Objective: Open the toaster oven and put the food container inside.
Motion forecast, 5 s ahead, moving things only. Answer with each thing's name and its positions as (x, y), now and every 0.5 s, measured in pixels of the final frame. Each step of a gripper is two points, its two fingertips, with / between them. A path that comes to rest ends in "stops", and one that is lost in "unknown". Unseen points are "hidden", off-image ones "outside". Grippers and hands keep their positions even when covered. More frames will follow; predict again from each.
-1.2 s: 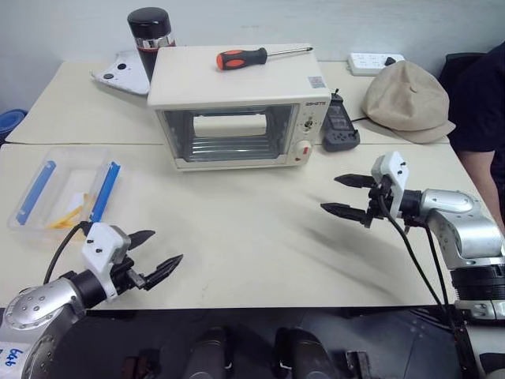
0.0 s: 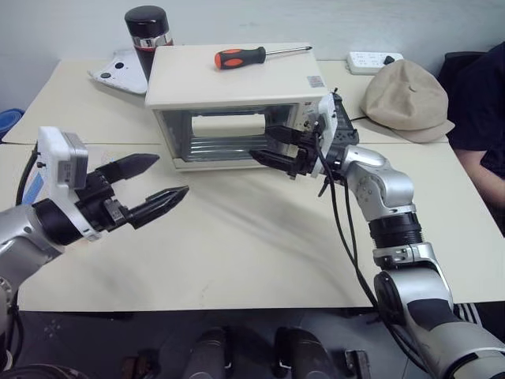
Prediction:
glass toaster oven door with white handle: (229, 137) (223, 154) (221, 176) (221, 194) (224, 197) stops
clear food container with blue clips and fries: (58, 197) (58, 197) (58, 197) (58, 197) (58, 197) (58, 197) (58, 197) (59, 196) (75, 190) (152, 170) (228, 174)
left gripper: (159, 156)/(189, 187) (165, 146)/(187, 168) (184, 158)/(189, 162) (185, 208)/(189, 211) (112, 236)/(135, 235) (20, 243)/(55, 238) (32, 214)/(43, 215) (43, 216)/(50, 217) (49, 217)/(55, 215) (107, 182)/(113, 186) (189, 170)/(192, 176)
right gripper: (264, 130)/(249, 152) (258, 158)/(245, 184) (267, 191)/(259, 222) (308, 199)/(304, 233) (282, 170)/(285, 209) (256, 165)/(264, 204) (259, 163)/(263, 202) (271, 164)/(272, 202) (290, 167)/(291, 205) (325, 172)/(323, 208) (331, 170)/(323, 204)

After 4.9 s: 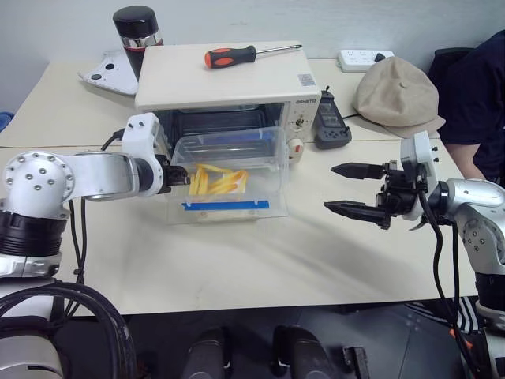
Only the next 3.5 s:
clear food container with blue clips and fries: (228, 170) (228, 184) (228, 184) (224, 176) (221, 156) (217, 138) (213, 135) (213, 135)
left gripper: (188, 173)/(191, 179) (182, 154)/(187, 159) (183, 178)/(189, 182) (203, 218)/(208, 221) (207, 175)/(211, 177) (203, 144)/(210, 151) (175, 164)/(190, 193) (149, 177)/(159, 220)
right gripper: (331, 169)/(324, 204) (329, 176)/(323, 206) (305, 204)/(301, 220) (265, 219)/(263, 222) (252, 175)/(249, 178) (247, 153)/(244, 155) (278, 214)/(275, 216) (273, 216)/(271, 219)

